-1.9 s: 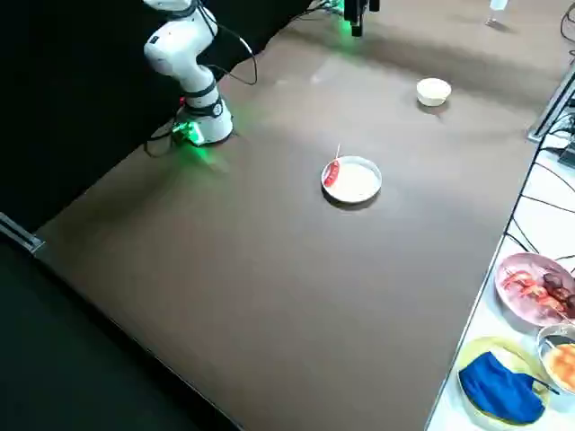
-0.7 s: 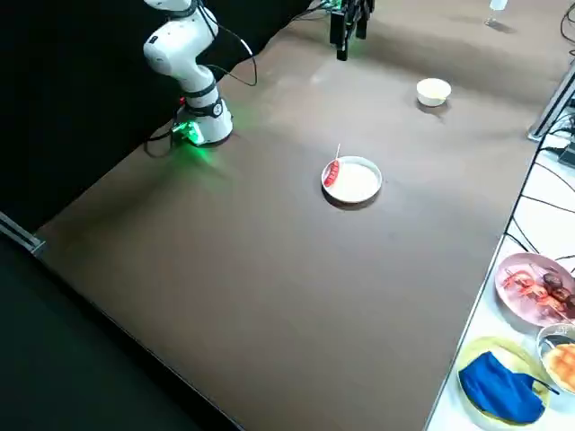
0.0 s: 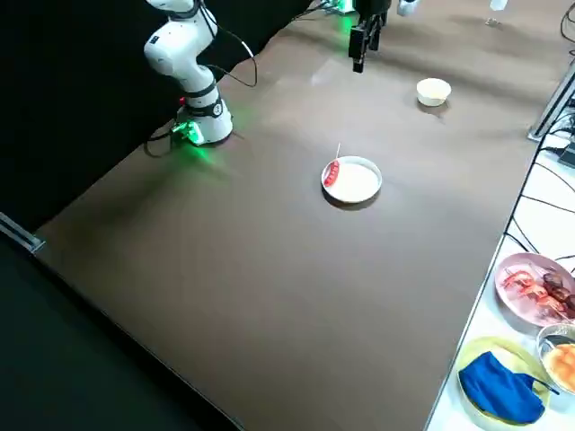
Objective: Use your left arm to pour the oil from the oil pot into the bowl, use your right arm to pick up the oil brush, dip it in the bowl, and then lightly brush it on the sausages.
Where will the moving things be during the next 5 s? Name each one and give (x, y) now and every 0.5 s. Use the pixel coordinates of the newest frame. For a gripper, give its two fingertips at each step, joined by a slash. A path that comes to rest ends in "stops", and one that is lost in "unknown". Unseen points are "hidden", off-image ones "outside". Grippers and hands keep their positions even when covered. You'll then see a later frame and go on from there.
robot's left gripper: outside outside outside outside outside outside outside outside (496, 2)/(516, 0) (502, 8)/(516, 7) (509, 10)/(523, 11)
robot's right gripper: (359, 72)/(372, 51) (371, 65)/(379, 45) (373, 60)/(382, 39) (367, 70)/(380, 48) (369, 67)/(381, 45) (372, 63)/(383, 41) (368, 69)/(380, 47) (372, 64)/(383, 42) stops

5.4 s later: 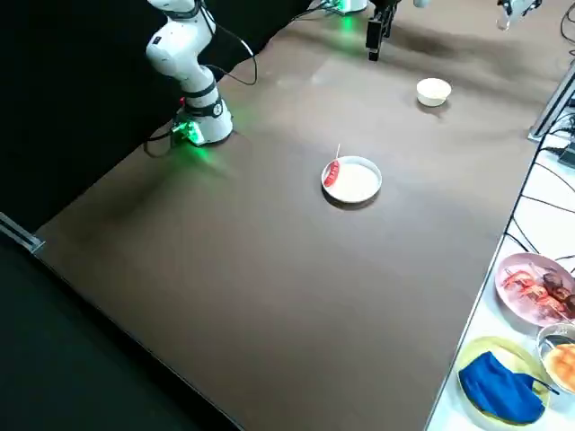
clear oil bottle with white cap: (509, 13) (490, 29) (468, 40) (454, 53) (445, 65) (444, 68) (444, 70) (457, 71) (475, 70) (487, 58) (493, 38)
robot's left gripper: (513, 10)/(528, 12) (484, 39)/(499, 39) (456, 53)/(471, 54) (448, 66)/(463, 65) (443, 74)/(457, 74) (440, 80)/(452, 80) (439, 80)/(452, 80) (441, 80)/(454, 79) (458, 59)/(472, 60) (471, 32)/(485, 34) (485, 10)/(498, 13)
robot's right gripper: (374, 60)/(384, 38) (373, 60)/(384, 38) (373, 61)/(384, 39) (374, 61)/(385, 38) (378, 64)/(389, 39) (400, 79)/(412, 52) (426, 82)/(437, 55) (442, 83)/(450, 59) (450, 94)/(455, 76) (445, 98)/(446, 83) (448, 102)/(448, 92)

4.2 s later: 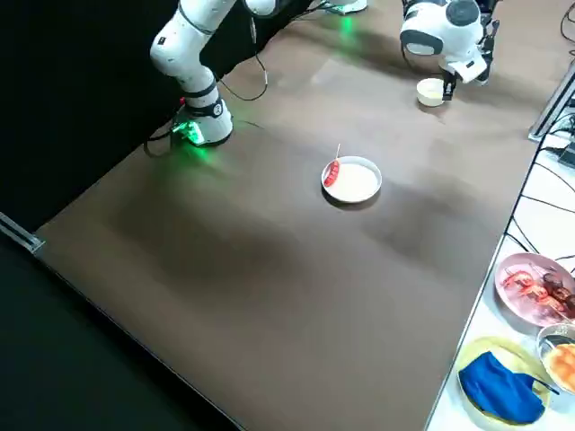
clear oil bottle with white cap: (482, 70) (489, 50) (496, 30) (502, 11) stops
robot's left gripper: (463, 48)/(477, 50) (477, 21)/(490, 24) (486, 8)/(499, 11) (500, 3)/(515, 4) outside outside (502, 1)/outside outside outside outside outside
robot's right gripper: (447, 98)/(450, 80) (447, 101)/(448, 86) (446, 104)/(446, 94) (446, 105)/(445, 95) (445, 104)/(444, 97) (444, 105)/(444, 97) (443, 104)/(443, 96) (438, 103)/(438, 95) (439, 103)/(439, 95) (440, 102)/(440, 95) (445, 102)/(445, 95)

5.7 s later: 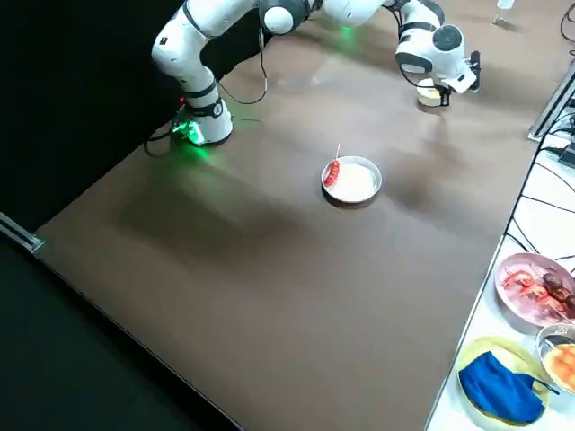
orange oil brush: (435, 94) (435, 94) (436, 94) (437, 93) (438, 78) (406, 107) (375, 135) (352, 147) (350, 155) (352, 162) (345, 172)
robot's right gripper: (445, 101)/(445, 96) (445, 100)/(445, 97) (446, 97)/(446, 96) (447, 91)/(447, 90) (451, 74)/(451, 73) (433, 80)/(434, 79) (389, 139)/(390, 138) (364, 153)/(365, 152) (371, 150)/(371, 148) (370, 162)/(370, 161) (364, 171)/(364, 170)

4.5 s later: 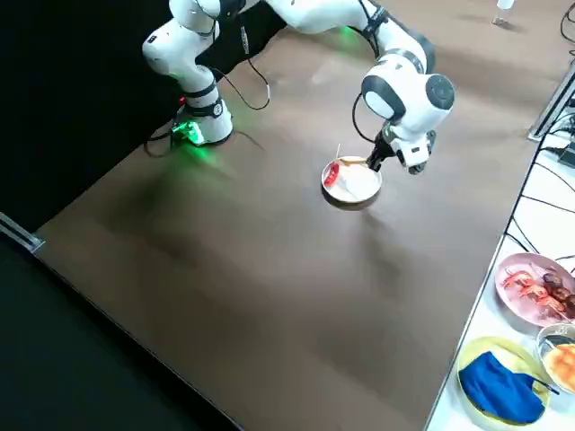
orange oil brush: (352, 163) (345, 173) (345, 175) (350, 167) (359, 153) (357, 160) (354, 171) (375, 150) (404, 116) (434, 83) (435, 86)
robot's right gripper: (370, 163)/(370, 162) (363, 172)/(364, 171) (358, 180)/(358, 179) (374, 166)/(374, 165) (380, 149)/(380, 148) (368, 159)/(369, 158) (367, 175)/(367, 174) (401, 131)/(401, 130) (443, 81)/(443, 80) (450, 77)/(451, 76) (448, 86)/(448, 85)

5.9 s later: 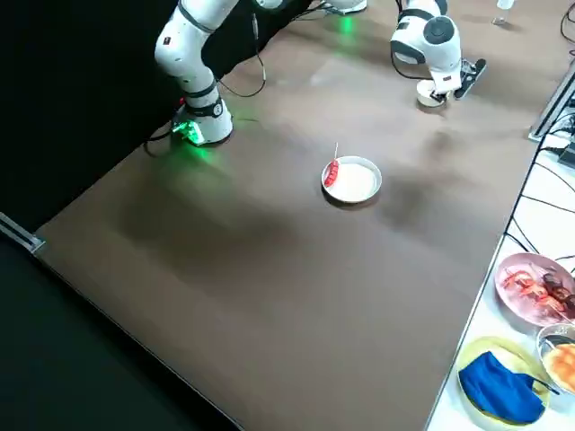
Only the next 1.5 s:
robot's right gripper: (444, 99)/(455, 84) (426, 112)/(438, 97) (390, 98)/(406, 76) (368, 59)/(385, 35)

